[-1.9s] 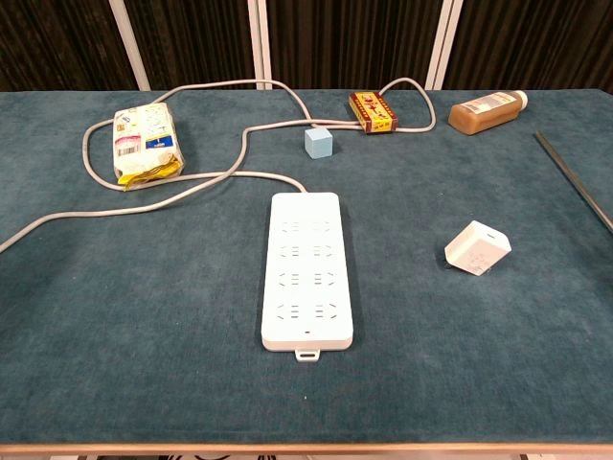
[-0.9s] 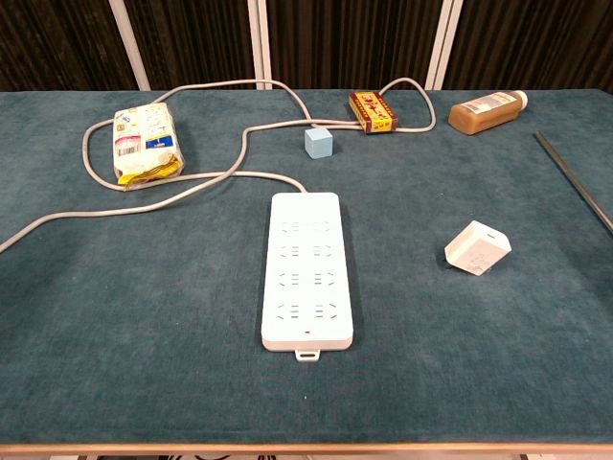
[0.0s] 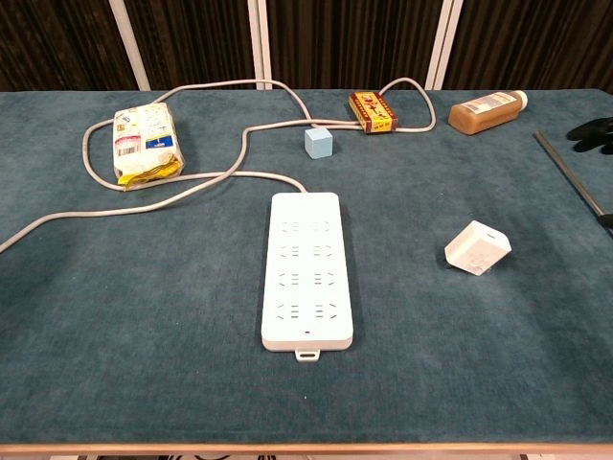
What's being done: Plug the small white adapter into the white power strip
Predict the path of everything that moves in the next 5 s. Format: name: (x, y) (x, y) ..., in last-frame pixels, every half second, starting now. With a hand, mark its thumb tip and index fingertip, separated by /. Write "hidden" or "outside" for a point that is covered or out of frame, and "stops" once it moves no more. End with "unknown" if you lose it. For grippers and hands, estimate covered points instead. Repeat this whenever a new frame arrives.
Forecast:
small white adapter: (477, 247) (477, 247) (477, 247) (477, 247) (477, 248) (469, 240) (442, 212) (401, 201) (371, 197) (353, 208) (343, 214)
five-fingered robot hand: (600, 219)/(575, 148) (513, 245)/(500, 195) (493, 255)/(480, 221) (479, 260)/(467, 229) (477, 260)/(471, 227) (470, 251)/(466, 217) (443, 225)/(436, 190) (403, 212)/(394, 179) (371, 207)/(366, 174) (352, 218)/(348, 185) (341, 225)/(339, 192)

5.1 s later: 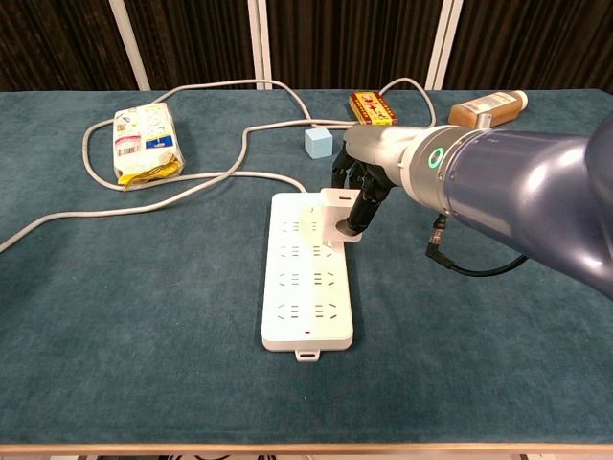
small white adapter: (341, 215) (345, 222) (344, 224) (341, 227) (335, 228) (335, 229) (329, 236) (322, 238) (315, 243) (311, 247) (307, 249)
white power strip: (306, 272) (306, 272) (306, 272) (306, 272) (306, 272) (305, 274) (298, 279) (292, 282) (284, 287) (280, 288) (276, 289)
five-fingered robot hand: (339, 226)/(337, 193) (342, 232)/(340, 199) (340, 234)/(339, 201) (338, 237)/(337, 203) (333, 238)/(331, 204) (334, 240)/(333, 205) (327, 248)/(325, 211) (319, 251)/(316, 214) (312, 258)/(307, 219) (308, 263)/(302, 223) (304, 266)/(297, 224)

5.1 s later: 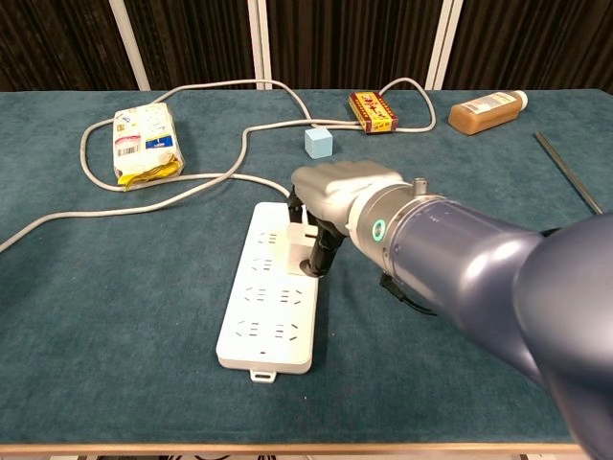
five-fingered robot hand: (304, 266)/(296, 224) (313, 267)/(302, 224) (326, 263)/(312, 226) (343, 237)/(328, 210) (371, 170)/(356, 151) (402, 127)/(392, 117) (415, 135)/(409, 130) (383, 164)/(379, 158) (329, 207)/(326, 200) (287, 218)/(286, 211) (283, 223)/(283, 216)

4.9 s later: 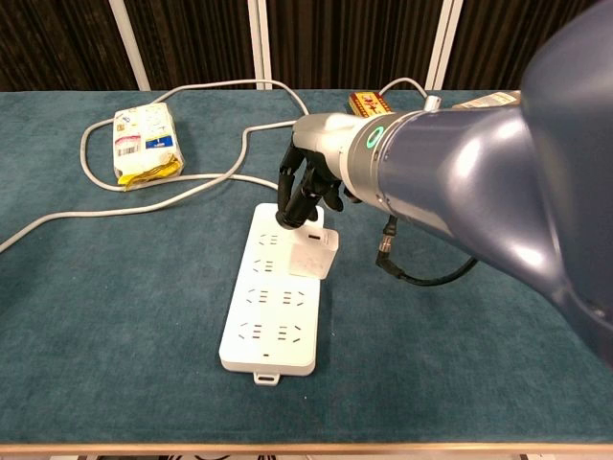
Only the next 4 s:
five-fingered robot hand: (283, 220)/(283, 213) (287, 235)/(287, 228) (288, 244)/(287, 236) (282, 244)/(282, 237) (278, 245)/(278, 237) (279, 246)/(280, 238) (289, 196)/(288, 190) (394, 88)/(392, 42) outside

